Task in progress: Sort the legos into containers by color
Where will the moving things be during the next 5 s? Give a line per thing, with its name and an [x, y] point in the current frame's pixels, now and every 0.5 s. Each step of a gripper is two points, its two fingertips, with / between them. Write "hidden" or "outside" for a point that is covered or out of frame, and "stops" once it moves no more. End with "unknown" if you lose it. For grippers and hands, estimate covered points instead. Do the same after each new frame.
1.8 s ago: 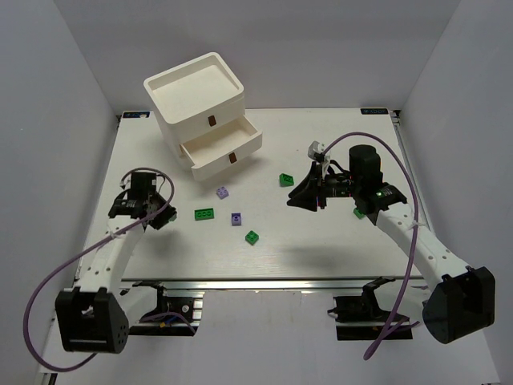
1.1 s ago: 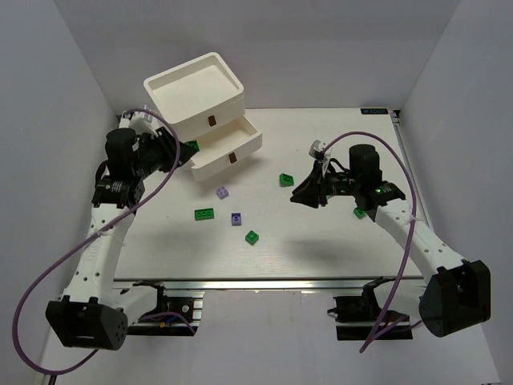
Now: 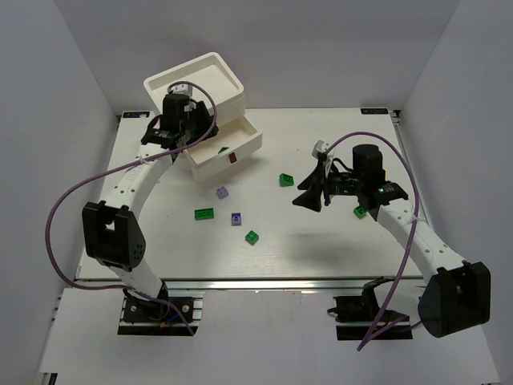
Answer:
chunky green lego brick: [286, 180] [286, 180] [286, 180] [286, 180] [286, 181] [279, 179] [239, 156] [217, 144] [211, 142] stops
robot's left gripper: [203, 134]/[217, 129] [190, 180]/[210, 184] [182, 193]/[204, 197] [176, 192]/[200, 197] [176, 194]/[199, 198] [176, 194]/[200, 199] [177, 196]/[200, 200] [177, 196]/[200, 200] [190, 209]/[200, 206] [189, 227]/[207, 215] [186, 227]/[201, 209]
robot's right gripper: [292, 201]/[297, 187] [290, 206]/[296, 185] [291, 195]/[291, 173] [287, 187]/[288, 166] [285, 184]/[285, 171] [283, 184]/[283, 176] [225, 147]/[226, 138] [219, 148]/[224, 132] [233, 154]/[245, 135] [280, 203]/[290, 177] [289, 216]/[295, 196]

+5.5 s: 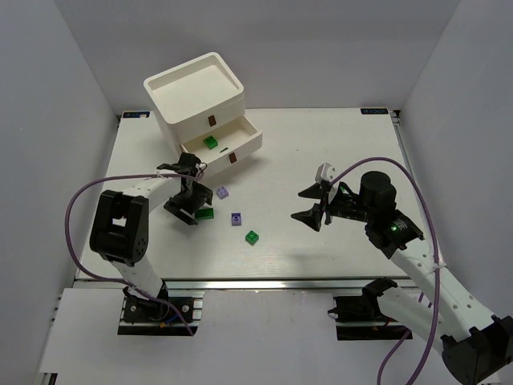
long green lego brick: [204, 214] [204, 214] [201, 215] [200, 207] [202, 183] [203, 158] [206, 152] stops
robot's left gripper: [196, 223]/[209, 205] [199, 222]/[210, 206] [202, 218]/[207, 210] [192, 208]/[200, 202] [201, 139]/[210, 138] [193, 132]/[208, 132] [204, 146]/[210, 147] [194, 184]/[213, 194] [187, 182]/[208, 192] stops
robot's right gripper: [290, 214]/[297, 194] [291, 212]/[299, 193] [292, 211]/[300, 192] [292, 209]/[301, 190] [298, 203]/[307, 186] [298, 203]/[309, 185] [303, 200]/[318, 179] [320, 204]/[320, 180] [338, 196]/[332, 176] [341, 193]/[334, 176] [340, 197]/[334, 183]

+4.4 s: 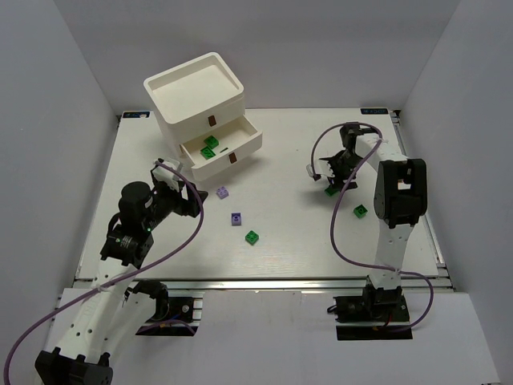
long green lego brick: [334, 189] [334, 189] [305, 183] [240, 156] [218, 148] [214, 145] stops
robot's left gripper: [186, 182]/[207, 192] [186, 182]/[207, 192] [186, 182]/[207, 192] [179, 182]/[201, 190] [178, 181]/[201, 190] [191, 185]/[206, 192] [215, 205]/[225, 204] [239, 225]/[255, 224] [241, 230]/[260, 234] [248, 230]/[261, 234] [247, 230]/[262, 236]
robot's right gripper: [341, 192]/[333, 175] [341, 197]/[334, 182] [329, 200]/[326, 193] [243, 158]/[244, 148] [228, 146]/[230, 130] [227, 140]/[235, 119] [294, 172]/[312, 159] [306, 180]/[320, 170] [309, 186]/[319, 174] [314, 187]/[322, 174] [317, 187]/[325, 174]

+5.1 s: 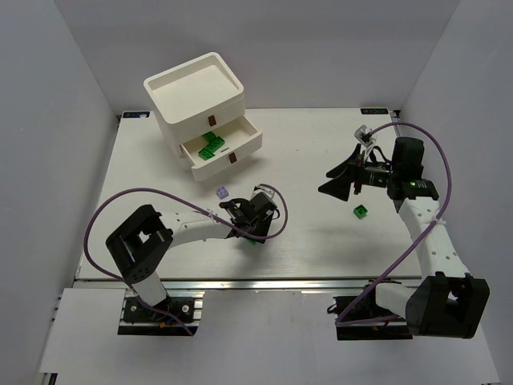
square green lego brick: [252, 237] [252, 237] hidden hidden hidden hidden [205, 150] stops
robot's left gripper: [246, 231]/[262, 236] [247, 234]/[257, 237] [252, 202]/[262, 205] [213, 127]/[224, 128] [199, 132]/[214, 132] [209, 167]/[222, 169] [202, 183]/[221, 190] [200, 181]/[219, 189] [195, 180]/[216, 188] [185, 179]/[208, 185] [187, 180]/[210, 186]
robot's right gripper: [318, 187]/[325, 174] [320, 186]/[327, 174] [321, 185]/[327, 175] [324, 182]/[326, 180] [323, 185]/[328, 177] [332, 188]/[347, 176] [349, 213]/[368, 202] [356, 214]/[364, 209] [325, 196]/[330, 190] [251, 139]/[255, 131] [227, 136]/[233, 127]

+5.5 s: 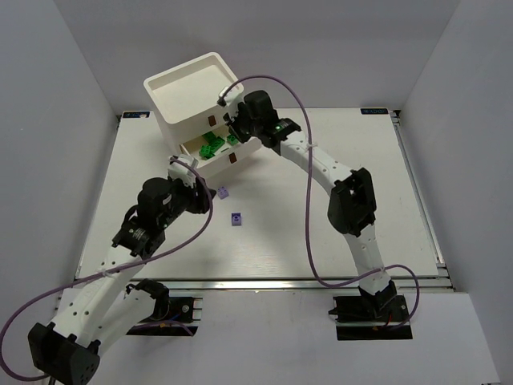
long green lego brick: [216, 144] [216, 144] hidden [211, 140] [207, 135] hidden hidden hidden hidden hidden hidden
square green lego brick: [205, 150] hidden [204, 148] [200, 146] [195, 140] hidden hidden hidden hidden hidden hidden
square green lego brick: [232, 140] [232, 140] hidden hidden [220, 128] hidden hidden hidden hidden hidden hidden
white drawer with brown tab: [220, 147] [220, 147] [220, 145] [217, 142] [210, 135] [204, 130] stops
robot's left gripper: [202, 186]/[215, 190] [229, 191]/[231, 191] [224, 168]/[225, 169] [215, 162]/[221, 164] [217, 149]/[224, 153] [200, 134]/[211, 137] [203, 140]/[205, 140] [204, 151]/[215, 151] stops
robot's right gripper: [231, 131]/[232, 129] [278, 189]/[278, 189] [290, 207]/[290, 207] [291, 208]/[291, 208] [291, 209]/[291, 209] [291, 209]/[291, 209] [290, 211]/[290, 211] [290, 212]/[290, 212] stops

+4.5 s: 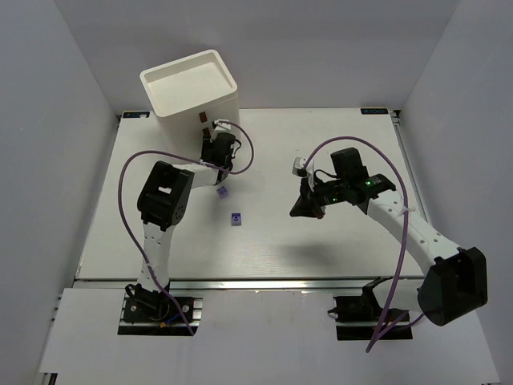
white drawer with brown tab: [205, 145] [205, 145] [205, 145] [206, 147] [206, 148] [206, 148] [206, 147] [205, 145] [205, 146] [207, 149] [212, 156]
robot's left gripper: [203, 151]/[213, 151] [206, 149]/[213, 149] [208, 149]/[209, 149] [215, 154]/[216, 154] [220, 168]/[227, 169] [212, 152]/[227, 153] [207, 148]/[221, 148] [206, 149]/[213, 149] [208, 148]/[209, 148] [210, 153]/[211, 153] [220, 165]/[221, 165]

